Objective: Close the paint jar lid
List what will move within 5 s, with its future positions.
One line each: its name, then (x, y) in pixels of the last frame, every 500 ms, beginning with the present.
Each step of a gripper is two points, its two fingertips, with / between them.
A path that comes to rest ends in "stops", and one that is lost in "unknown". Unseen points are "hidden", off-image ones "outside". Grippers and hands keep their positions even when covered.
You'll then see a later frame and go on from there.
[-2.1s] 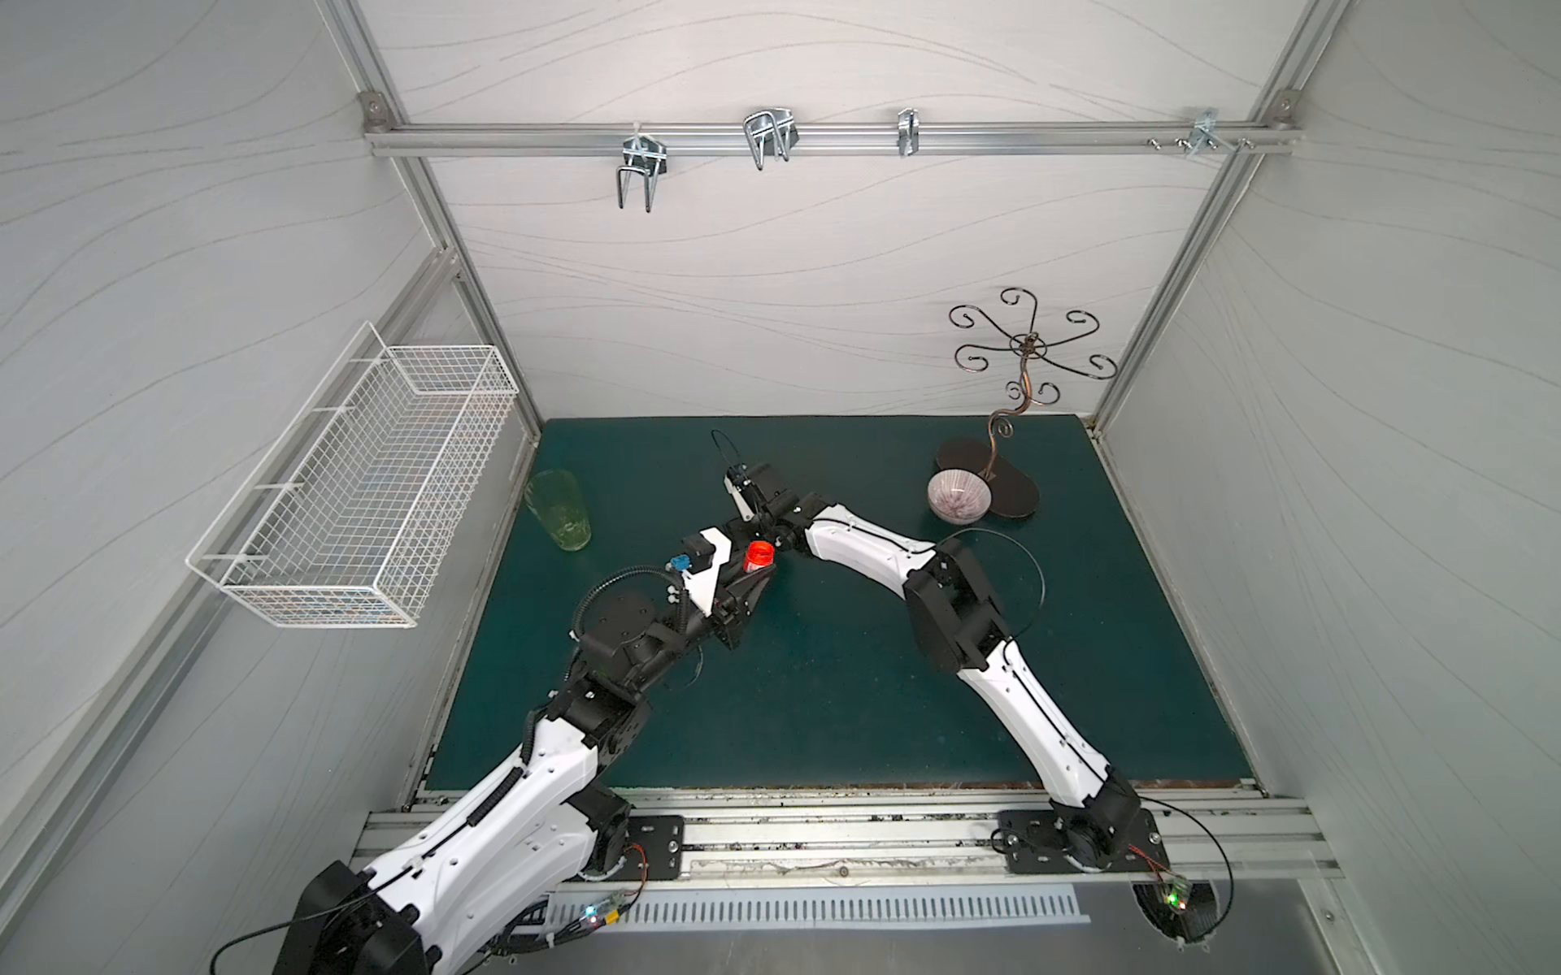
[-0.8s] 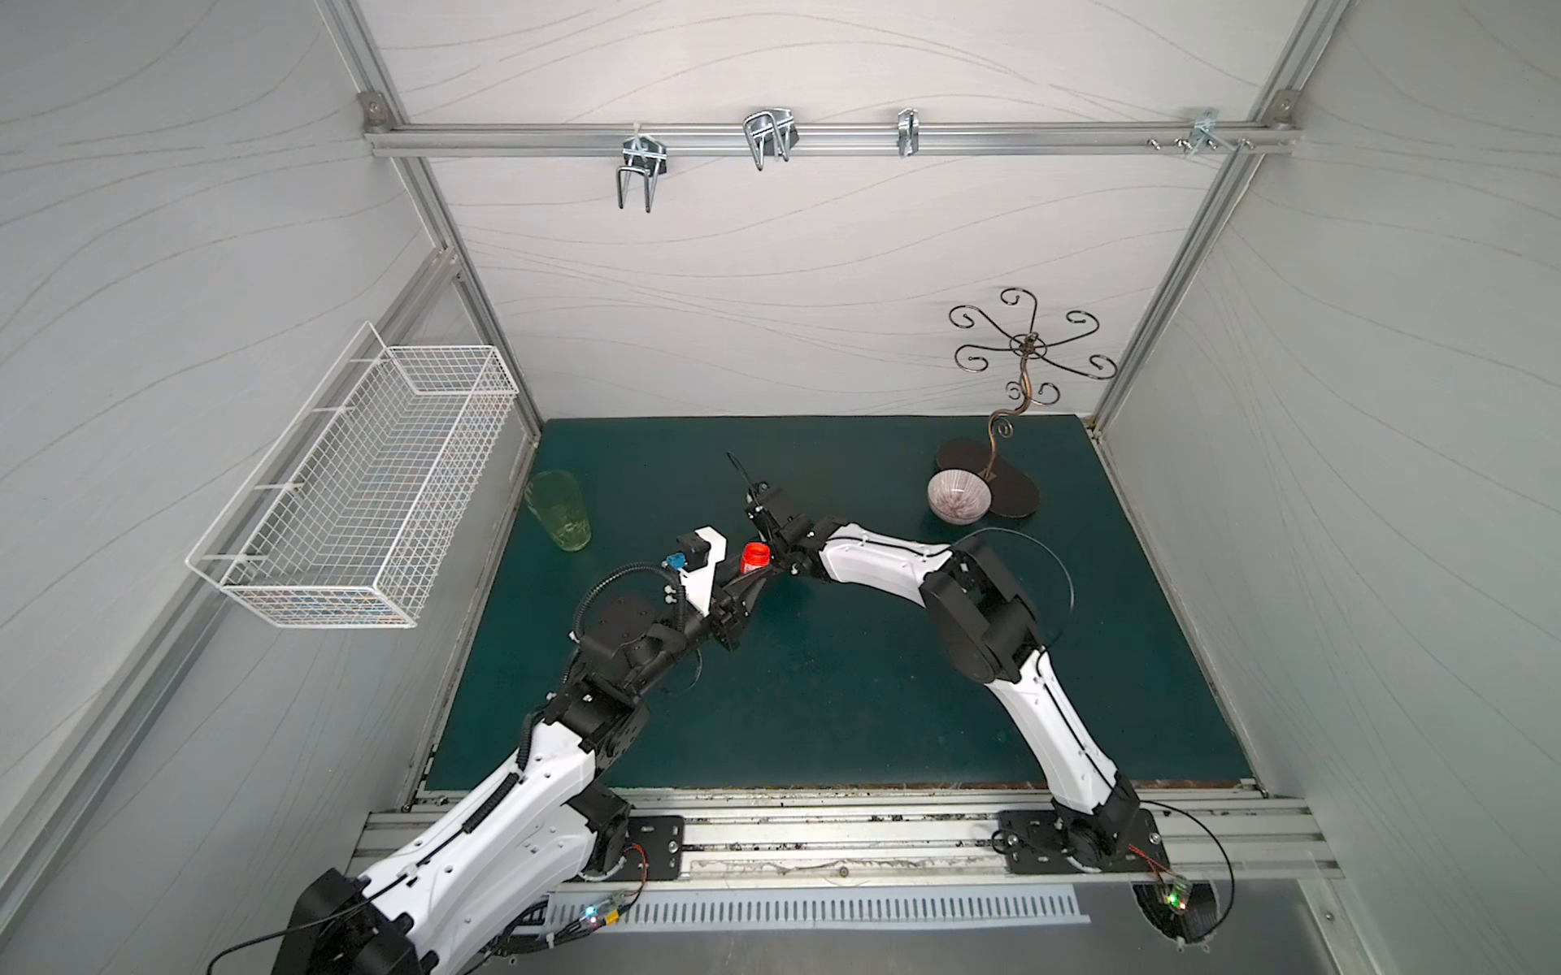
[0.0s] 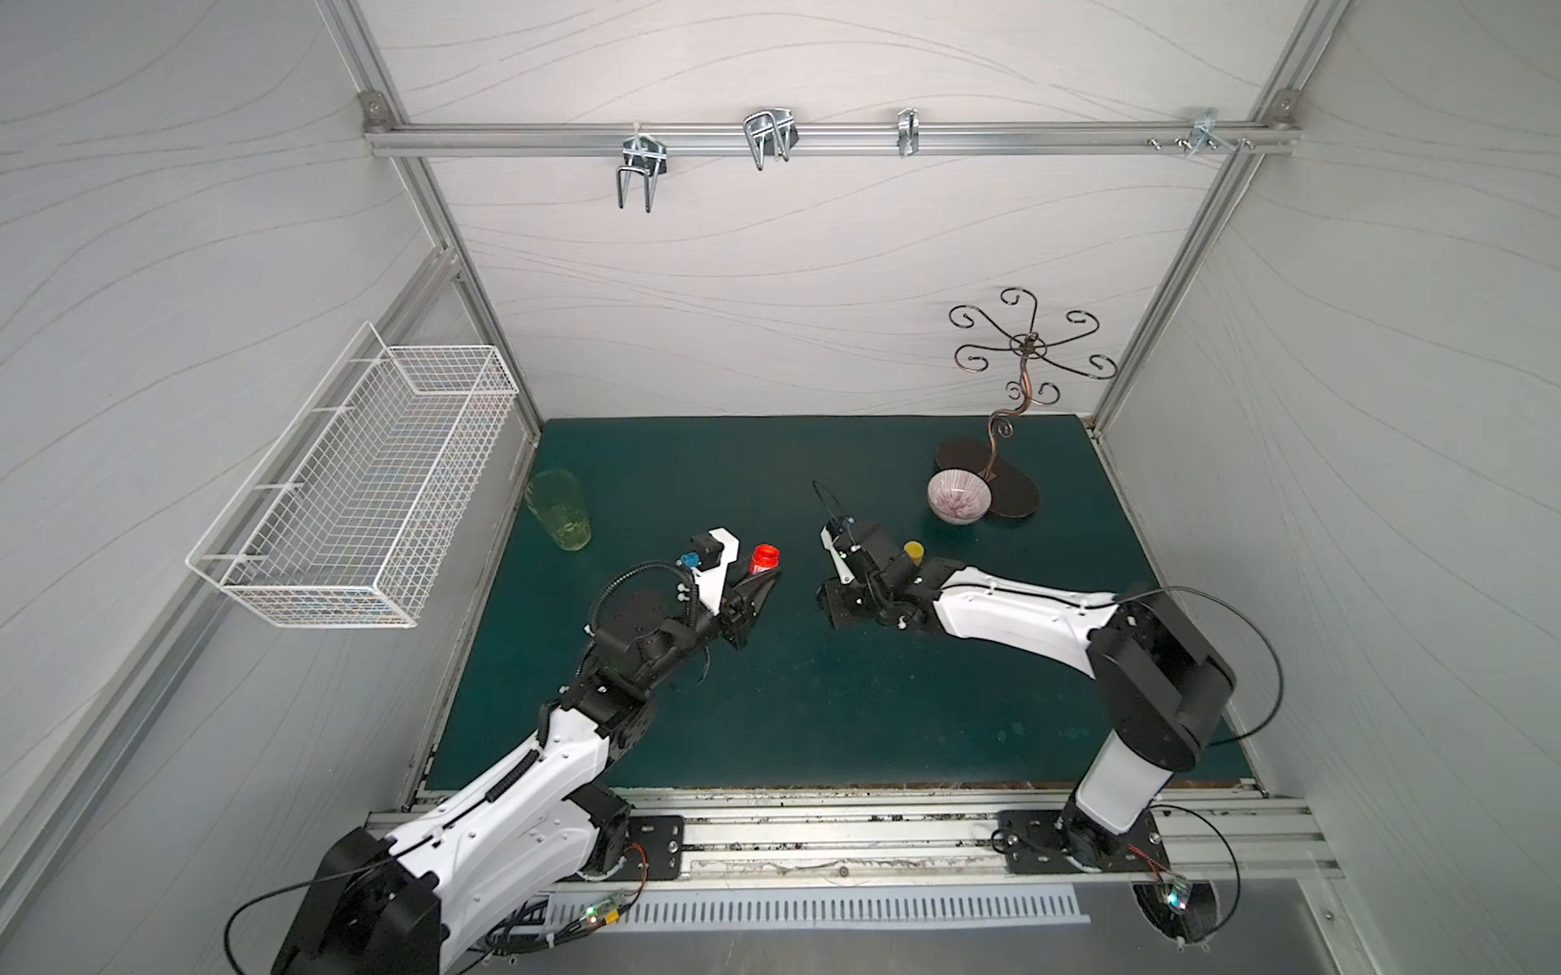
red paint jar: (763, 561) (788, 561) (803, 565) (815, 568) (813, 571) (812, 577) (812, 587) (806, 599) (798, 609) (793, 580) (795, 566)
red jar lid: hidden (871, 539) (851, 536) (832, 551) (823, 555) (817, 564) (817, 578) (808, 590) (800, 602) (795, 575) (797, 561)
left gripper: (756, 565)/(778, 573) (780, 565)/(800, 573) (793, 570)/(812, 580) (805, 573)/(824, 583) (805, 574)/(824, 584) (805, 580)/(824, 590) (805, 592)/(824, 602) (799, 601)/(817, 613) (793, 612)/(810, 624) (783, 580)/(803, 590) (785, 568)/(804, 578)
right gripper: (820, 604)/(832, 622) (868, 531)/(873, 546) (854, 529)/(856, 546) (834, 546)/(839, 561) (825, 552)/(830, 565) (819, 561)/(824, 574) (817, 573)/(822, 587) (808, 584)/(814, 600) (800, 595)/(807, 612) (790, 568)/(800, 583) (792, 554)/(804, 570)

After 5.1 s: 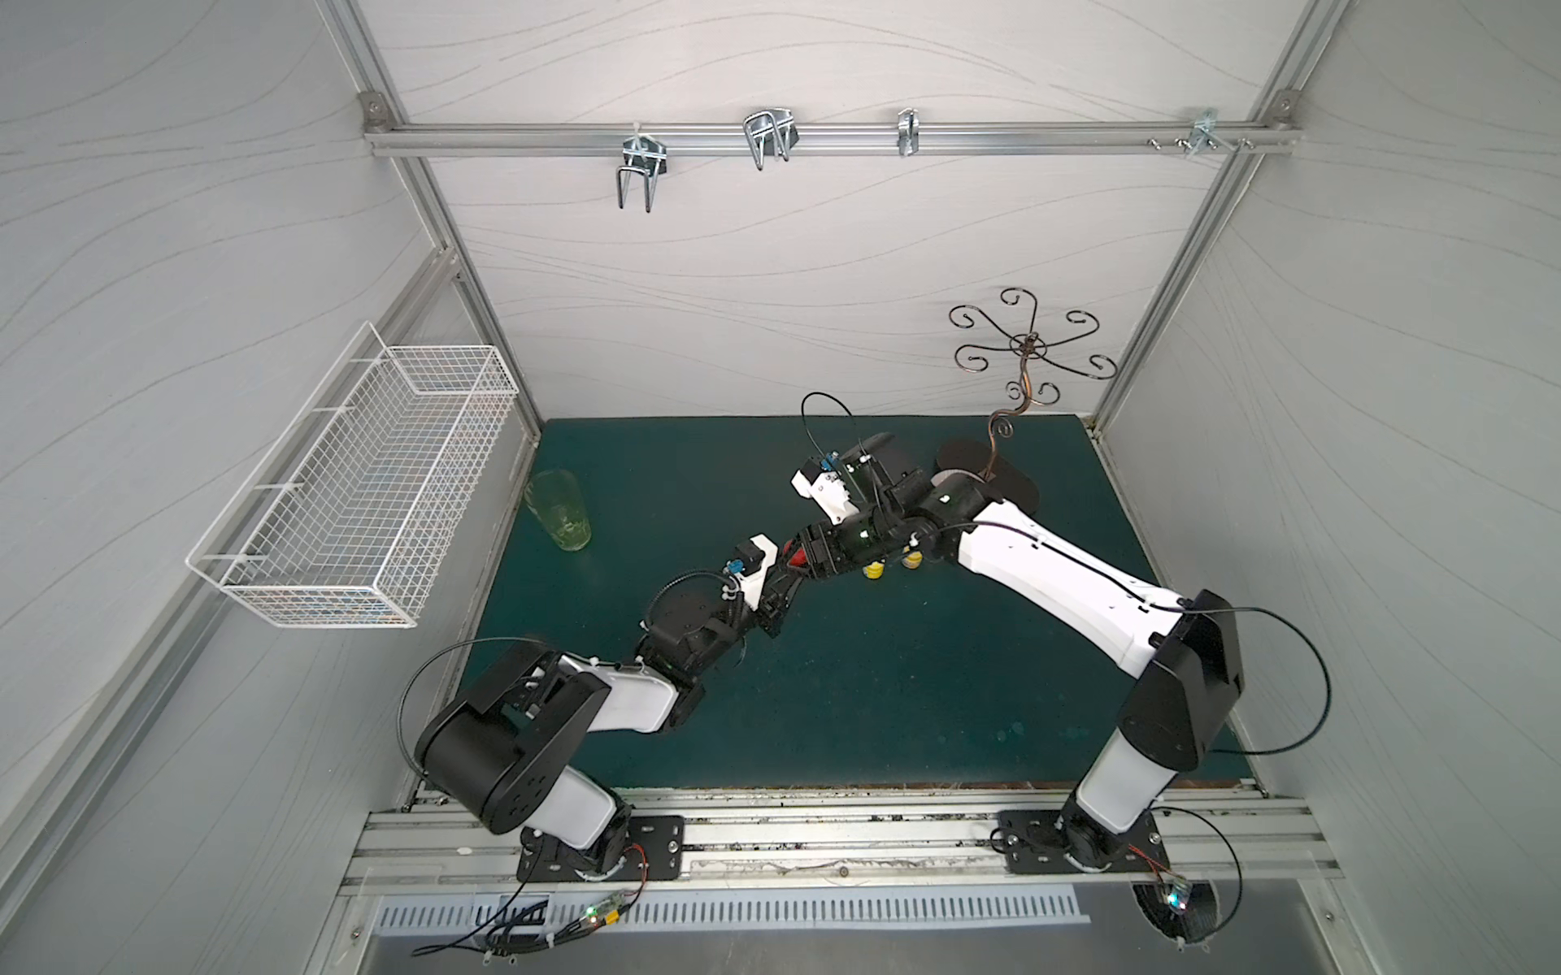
right gripper: (793, 551)/(805, 568) (805, 558)/(829, 573) (810, 570)/(827, 585) (798, 567)/(815, 580) (790, 565)/(807, 576) (790, 564)/(806, 575) (802, 536)/(819, 551) (803, 540)/(820, 555) (824, 561)/(847, 571) (814, 569)/(832, 583) (807, 568)/(824, 582)

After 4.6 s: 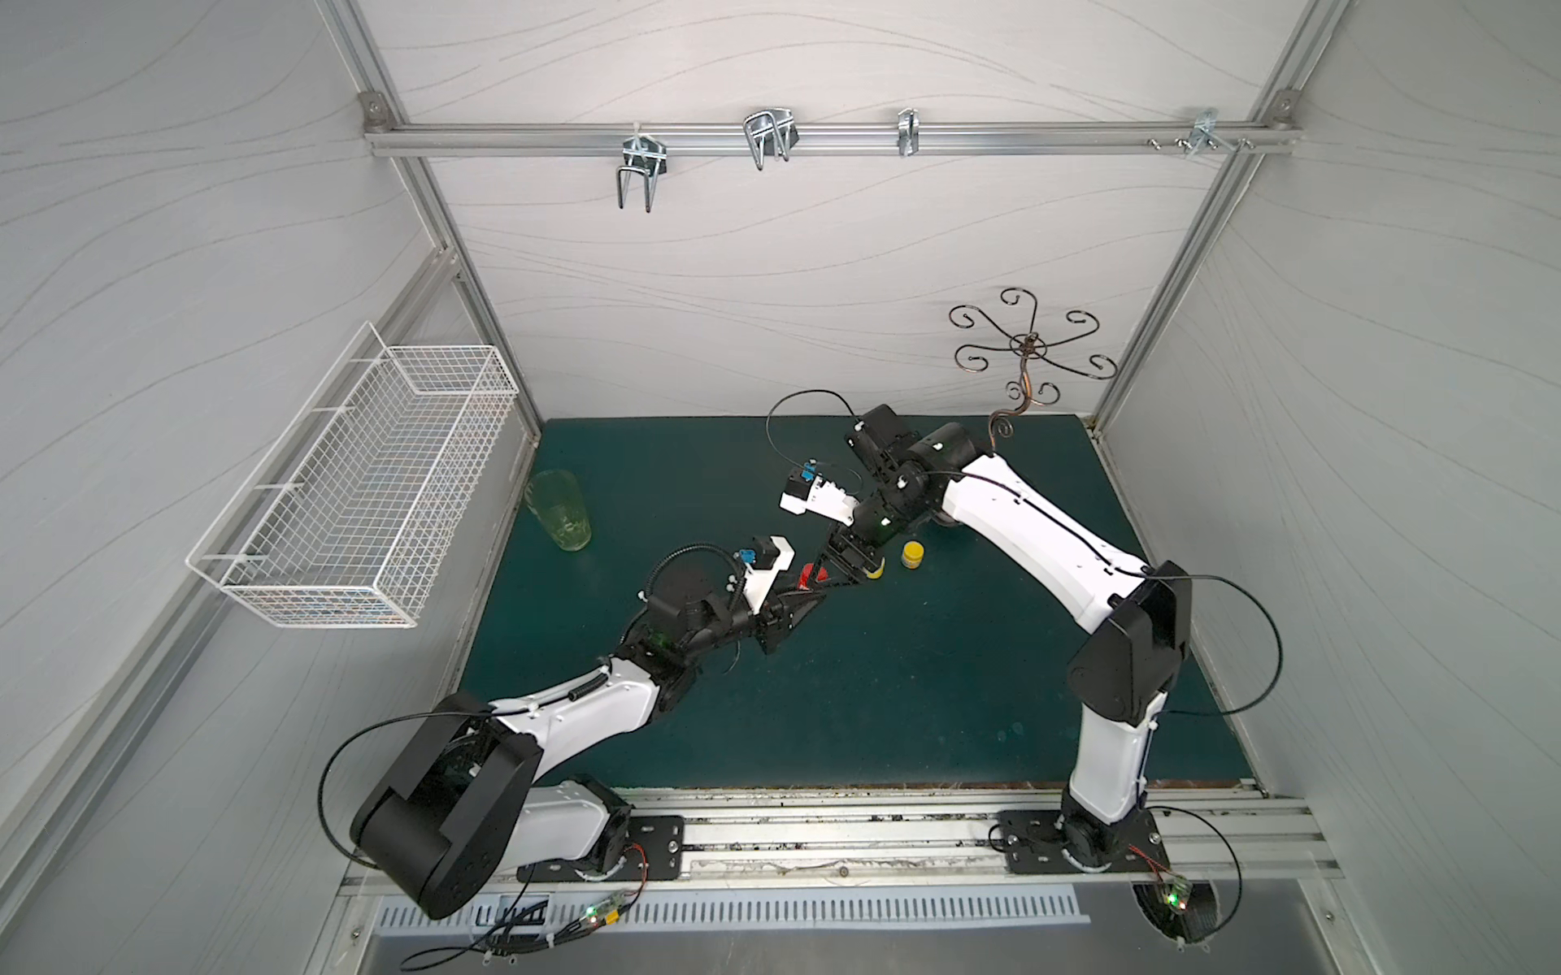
red paint jar: (812, 578) (811, 576) (806, 565) (799, 549) (807, 575) (810, 586) (809, 589) (807, 576) (807, 559) (807, 579) (807, 593)
left gripper: (805, 583)/(824, 592) (803, 581)/(823, 591) (798, 570)/(819, 579) (792, 554)/(813, 562) (800, 582)/(820, 589) (803, 592)/(822, 601) (803, 594)/(822, 604) (801, 580)/(820, 589) (798, 563)/(818, 572) (799, 586)/(819, 593) (800, 600)/(820, 608)
right gripper: (810, 570)/(827, 585) (806, 567)/(823, 582) (807, 556)/(823, 570) (809, 539)/(824, 552) (823, 562)/(850, 570) (813, 578)/(833, 589) (805, 581)/(822, 592) (802, 565)/(819, 575) (805, 547)/(824, 557) (817, 569)/(840, 577) (813, 587)/(832, 598)

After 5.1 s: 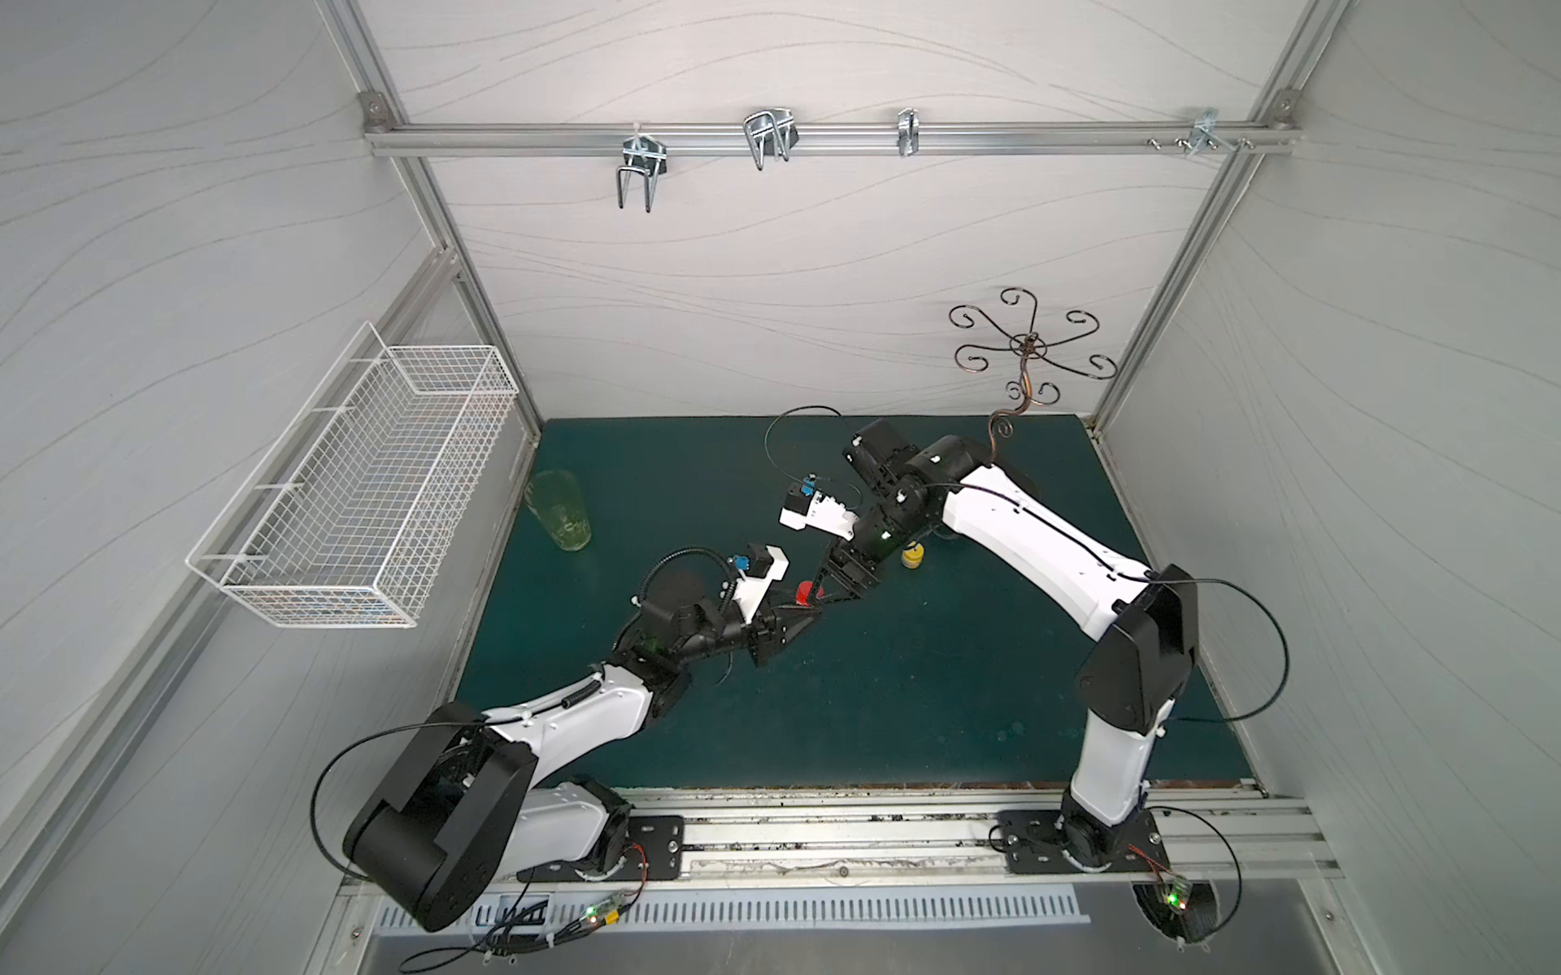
red paint jar: (807, 595) (808, 595) (813, 577) (818, 553) (821, 563) (823, 575) (823, 580) (824, 578) (829, 568) stops
red jar lid: (807, 587) (809, 588) (815, 570) (821, 547) (823, 557) (825, 570) (826, 575) (826, 574) (829, 563) stops
left gripper: (800, 602)/(820, 609) (801, 600)/(821, 610) (804, 580)/(824, 589) (809, 553)/(828, 563) (811, 564)/(830, 574) (813, 577)/(833, 587) (815, 581)/(834, 591) (807, 583)/(821, 596) (787, 586)/(790, 604) (749, 593)/(758, 605) (683, 563)/(698, 572)
right gripper: (810, 590)/(827, 602) (806, 585)/(822, 598) (807, 565)/(824, 577) (811, 539)/(828, 553) (815, 547)/(832, 565) (818, 560)/(835, 580) (818, 566)/(836, 584) (816, 570)/(836, 580) (819, 566)/(840, 568) (830, 544)/(852, 548) (906, 502)/(914, 524)

